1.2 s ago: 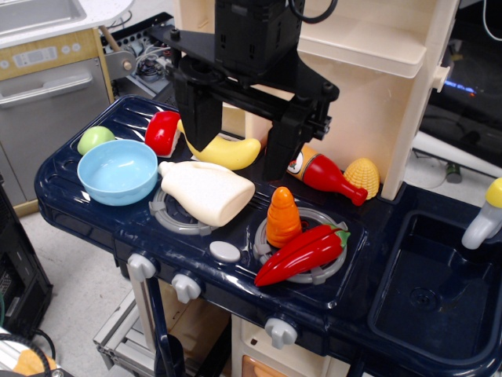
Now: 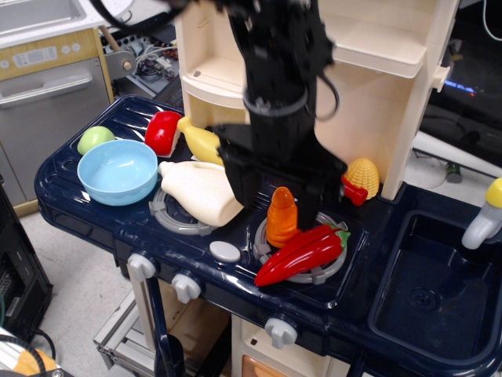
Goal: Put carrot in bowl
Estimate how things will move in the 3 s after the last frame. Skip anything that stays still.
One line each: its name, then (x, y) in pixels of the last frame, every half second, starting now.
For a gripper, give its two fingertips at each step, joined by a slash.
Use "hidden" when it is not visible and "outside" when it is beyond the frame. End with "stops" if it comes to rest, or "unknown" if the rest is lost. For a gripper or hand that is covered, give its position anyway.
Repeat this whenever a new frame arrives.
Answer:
orange toy carrot: (283, 220) (283, 220) (280, 205) (265, 190) (207, 185) (149, 181) (91, 176)
light blue bowl: (118, 172) (118, 172) (118, 172) (116, 172) (107, 173) (98, 175) (89, 176)
black robot gripper: (246, 205)/(306, 229) (254, 214)/(308, 237) (256, 200)/(298, 217) (250, 184)/(281, 194) (200, 165)/(233, 180) (150, 147)/(186, 165) (100, 128)/(138, 151)

